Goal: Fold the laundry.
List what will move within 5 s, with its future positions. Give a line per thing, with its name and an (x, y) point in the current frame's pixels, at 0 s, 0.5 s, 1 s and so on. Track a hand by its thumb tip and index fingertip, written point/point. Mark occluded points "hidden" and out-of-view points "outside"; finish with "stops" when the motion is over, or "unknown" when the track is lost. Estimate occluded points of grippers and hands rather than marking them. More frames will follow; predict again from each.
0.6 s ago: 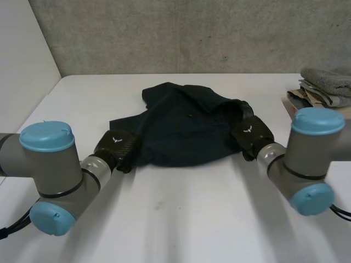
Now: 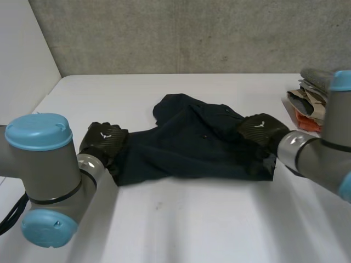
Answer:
dark navy shirt: (192, 144) (192, 149) (192, 155) (192, 152) (195, 148) (195, 47) (191, 96) (186, 146) (181, 150) (176, 154) (173, 156)
left black-gloved robot hand: (118, 167)/(124, 150) (119, 168)/(125, 151) (121, 169)/(126, 152) (121, 170)/(127, 152) (132, 175)/(138, 162) (108, 12)/(104, 2) (122, 88)/(121, 76) (137, 164)/(137, 151) (128, 149)/(131, 125) (119, 134)/(124, 98) (114, 125)/(121, 83)
right black-gloved robot hand: (249, 160)/(240, 145) (242, 156)/(233, 142) (235, 153)/(226, 139) (235, 146)/(227, 132) (235, 127)/(227, 112) outside outside (276, 145)/(269, 136) (265, 150)/(254, 135) (255, 156)/(240, 134) (248, 159)/(231, 134)

